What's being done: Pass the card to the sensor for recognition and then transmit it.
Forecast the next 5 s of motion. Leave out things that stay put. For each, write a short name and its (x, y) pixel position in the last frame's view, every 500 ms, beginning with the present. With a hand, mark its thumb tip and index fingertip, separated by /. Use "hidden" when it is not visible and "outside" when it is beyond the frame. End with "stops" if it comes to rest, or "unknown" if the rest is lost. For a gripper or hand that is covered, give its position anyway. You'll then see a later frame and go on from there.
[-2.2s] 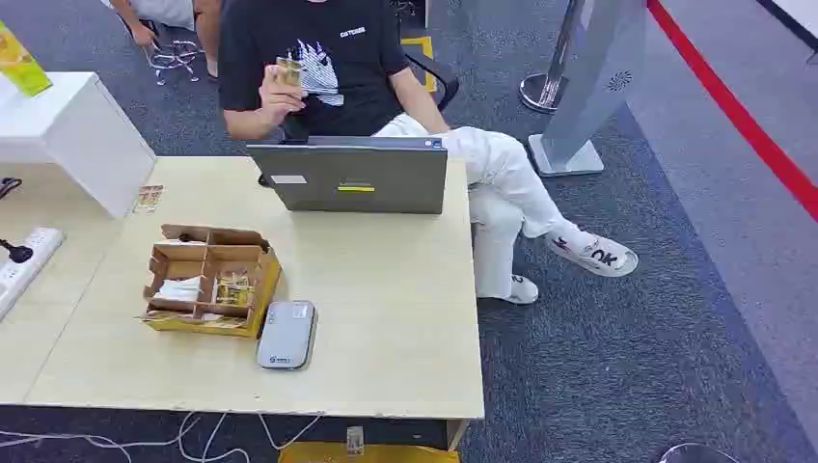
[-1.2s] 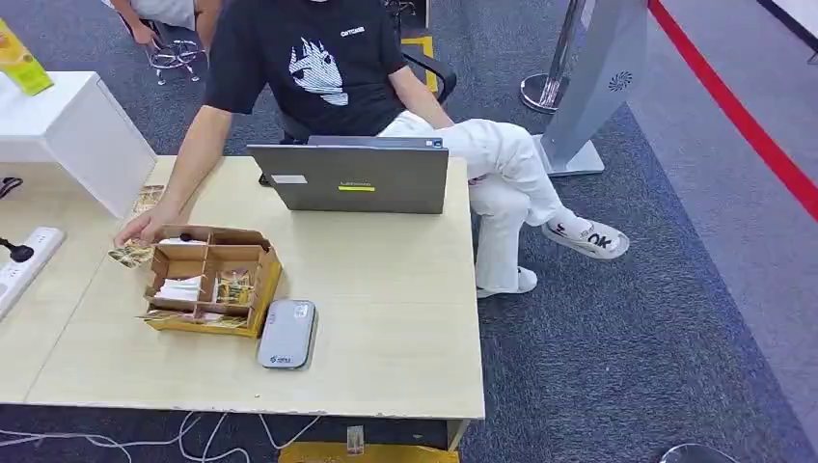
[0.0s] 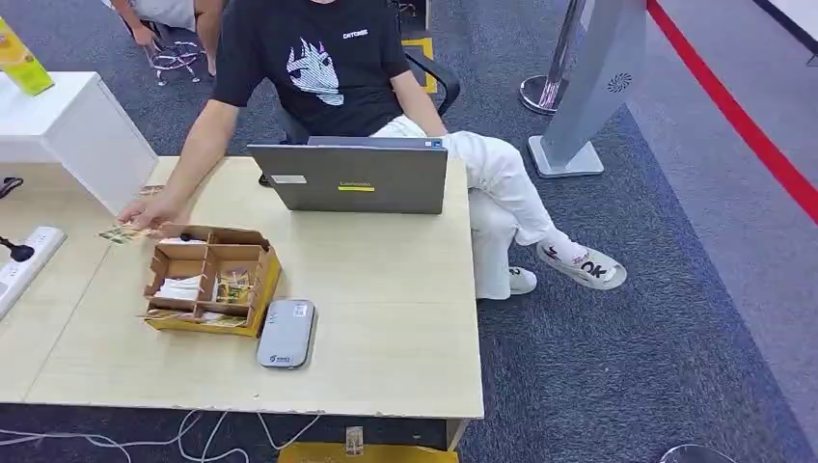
yellow printed card: (124, 233) (150, 194) (148, 185) (129, 199) (125, 224) (140, 211) (138, 193) (124, 194) hidden hidden hidden
left robot hand: outside outside outside (99, 235)/(81, 158) (119, 235)/(110, 156) (134, 223)/(126, 161) (130, 205)/(127, 187) (132, 201)/(128, 187) (173, 227)/(170, 211) (241, 270)/(239, 253) (281, 298)/(279, 280)
human hand on the left: (137, 225)/(119, 221) (151, 188)/(132, 192) (149, 179)/(129, 184) (132, 192)/(111, 195) (130, 216)/(109, 216) (143, 202)/(126, 201) (141, 183)/(127, 176) (202, 156)/(193, 162) (242, 157)/(233, 162) stops

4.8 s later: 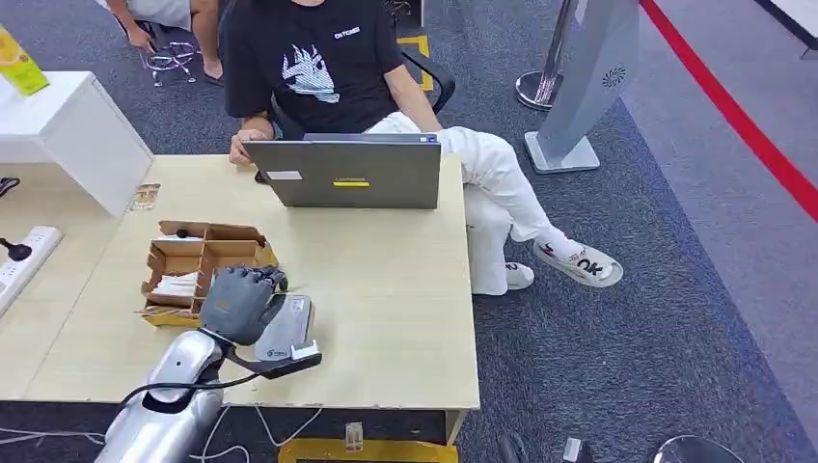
left robot hand: (281, 295)/(280, 278) (280, 302)/(278, 285) (280, 304)/(277, 288) (280, 304)/(277, 288) (280, 304)/(277, 288) (280, 304)/(277, 288) (280, 304)/(277, 288) (273, 315)/(274, 299) (268, 316)/(269, 301) (254, 297)/(253, 282) (180, 202)/(176, 187)
human hand on the left: (247, 156)/(238, 161) (247, 159)/(238, 166) (248, 157)/(239, 163) (249, 156)/(242, 163) (248, 156)/(239, 161) (247, 155)/(238, 161) (247, 155)/(238, 160) (248, 155)/(239, 160) (250, 156)/(241, 161) (241, 150)/(230, 159) (193, 121)/(173, 142)

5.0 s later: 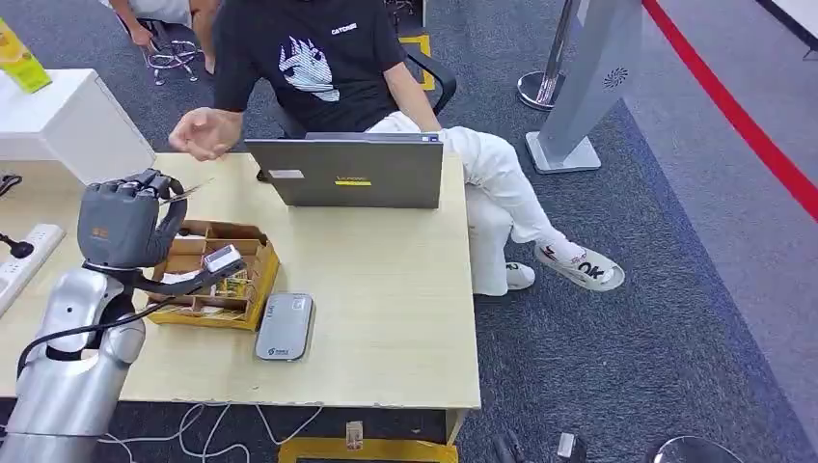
yellow printed card: (183, 194) (189, 191) (222, 123) (219, 144) (215, 165) (214, 178) stops
left robot hand: (180, 202)/(176, 187) (180, 202)/(176, 185) (198, 219)/(176, 148) (231, 270)/(214, 199) (263, 322)/(252, 250) (275, 361)/(268, 289) (256, 381)/(252, 312) (247, 369)/(245, 303) (234, 344)/(234, 282) (234, 332)/(232, 270) (234, 329)/(232, 269)
right robot hand: (498, 437)/(511, 432) (498, 437)/(511, 432) (498, 437)/(511, 432) (502, 441)/(516, 435) (506, 444)/(521, 438) (510, 447)/(525, 441) (514, 449)/(528, 444) (511, 446)/(525, 441) (506, 441)/(520, 437) stops
human hand on the left: (193, 121)/(173, 142) (189, 182)/(165, 179) (213, 129)/(207, 139) (219, 144)/(209, 155) (224, 160)/(212, 171) (225, 163)/(210, 174) (220, 148)/(201, 159) (228, 216)/(201, 223) stops

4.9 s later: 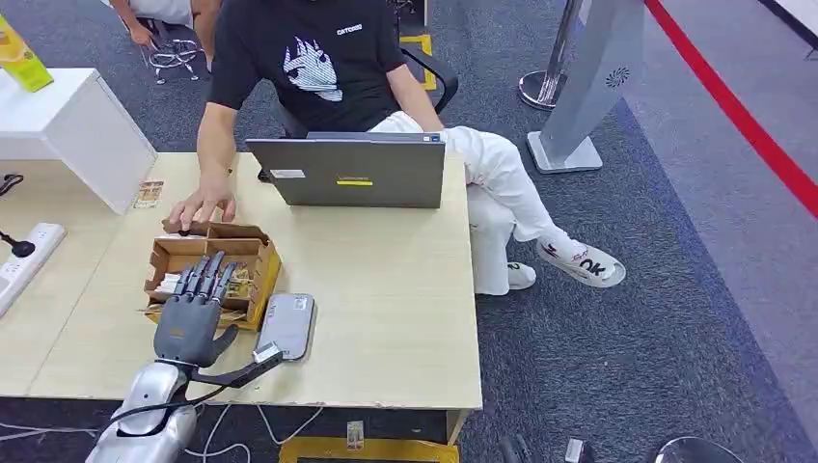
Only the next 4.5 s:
yellow printed card: (221, 313) (221, 312) (224, 308) (226, 304) (226, 304) (226, 304) (204, 248) (191, 216) (185, 209) (179, 208)
left robot hand: (234, 330)/(233, 266) (235, 324)/(229, 282) (231, 315)/(227, 291) (227, 308)/(226, 293) (227, 308)/(226, 293) (229, 308)/(227, 293) (196, 256)/(198, 241) (179, 230)/(181, 211) (176, 226)/(172, 202) (175, 225)/(163, 195)
human hand on the left: (227, 219)/(199, 225) (228, 217)/(200, 224) (228, 218)/(199, 225) (227, 220)/(198, 226) (227, 220)/(199, 226) (227, 220)/(199, 226) (227, 217)/(201, 221) (220, 189)/(193, 198) (204, 187)/(179, 192) (186, 194)/(165, 190)

